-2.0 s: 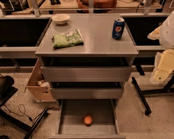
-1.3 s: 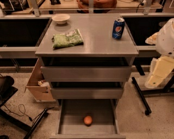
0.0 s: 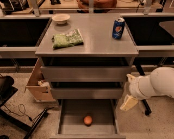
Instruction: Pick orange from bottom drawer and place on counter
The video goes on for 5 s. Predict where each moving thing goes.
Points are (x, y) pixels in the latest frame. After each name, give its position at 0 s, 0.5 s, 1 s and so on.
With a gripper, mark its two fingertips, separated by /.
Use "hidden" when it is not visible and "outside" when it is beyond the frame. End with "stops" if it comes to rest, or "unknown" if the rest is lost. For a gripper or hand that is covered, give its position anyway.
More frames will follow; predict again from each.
robot gripper: (122, 109)/(127, 75) (121, 107)/(128, 73) (116, 109)/(124, 77) (105, 113)/(115, 86) (101, 115)/(111, 91) (100, 117)/(110, 93) (99, 119)/(109, 95) (95, 123)/(103, 100) (91, 126)/(99, 105) (88, 128)/(95, 108) (86, 129)/(93, 110)

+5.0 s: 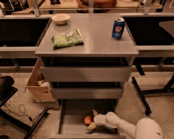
orange: (88, 120) (88, 120) (87, 120) (88, 118) (91, 114) (89, 115) (89, 119) (90, 113) (92, 111) (101, 98) (107, 81)
robot gripper: (86, 129)/(93, 110) (84, 126)/(88, 114) (84, 124)/(87, 115) (85, 123)/(88, 113) (87, 118)/(91, 108) (84, 120)/(89, 109) (83, 124)/(88, 113) (84, 119)/(90, 107) (85, 117)/(91, 105) (93, 103)/(100, 92) (99, 85)/(105, 75)

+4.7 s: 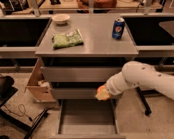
orange: (104, 93) (109, 75) (110, 64) (111, 57) (111, 48) (111, 38) (111, 34) (106, 33) (96, 30) (92, 23) (92, 22)
robot gripper: (96, 97)/(103, 87) (101, 79)/(107, 70) (102, 68)/(108, 59) (103, 60)/(109, 52) (103, 51)/(109, 43) (102, 40)/(109, 34) (101, 36)/(108, 30) (97, 35)/(104, 29) (88, 31)/(94, 26) (84, 24)/(90, 19) (84, 23)/(90, 19)

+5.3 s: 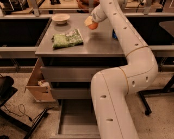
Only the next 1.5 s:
orange: (93, 24) (91, 27) stops
robot gripper: (85, 24)/(91, 20) (84, 27)/(90, 24) stops

